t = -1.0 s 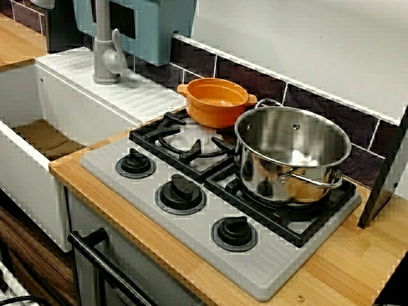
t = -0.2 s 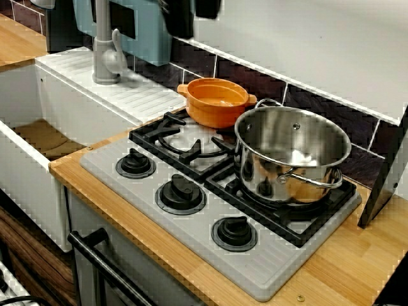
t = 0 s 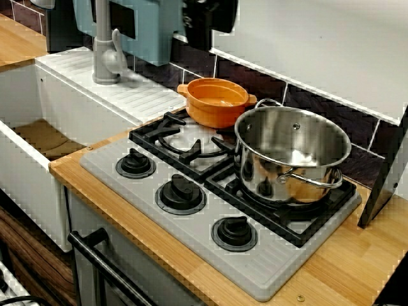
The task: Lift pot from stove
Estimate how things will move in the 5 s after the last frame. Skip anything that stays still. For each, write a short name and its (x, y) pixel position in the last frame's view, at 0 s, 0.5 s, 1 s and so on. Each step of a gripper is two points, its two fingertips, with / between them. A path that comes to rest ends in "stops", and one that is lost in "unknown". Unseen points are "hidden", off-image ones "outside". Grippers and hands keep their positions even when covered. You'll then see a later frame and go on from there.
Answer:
small orange pot: (217, 103) (217, 103) (217, 103) (217, 103) (217, 103) (217, 103) (217, 103) (217, 103) (212, 102) (201, 99) (196, 87)
black robot gripper: (200, 49)/(222, 31) (204, 58)/(225, 42) (200, 70)/(220, 53) (200, 89)/(219, 73) (194, 98)/(214, 83) (191, 108)/(211, 93) (190, 110)/(209, 94) (183, 121)/(204, 100) (182, 121)/(200, 102) (184, 112)/(194, 99) (179, 98)/(189, 85)

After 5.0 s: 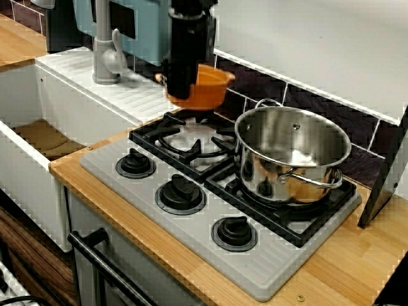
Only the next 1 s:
small orange pot: (196, 87) (189, 54) (184, 20)
black robot gripper: (179, 98)/(189, 85) (170, 63)/(181, 50) (162, 28)/(173, 16)

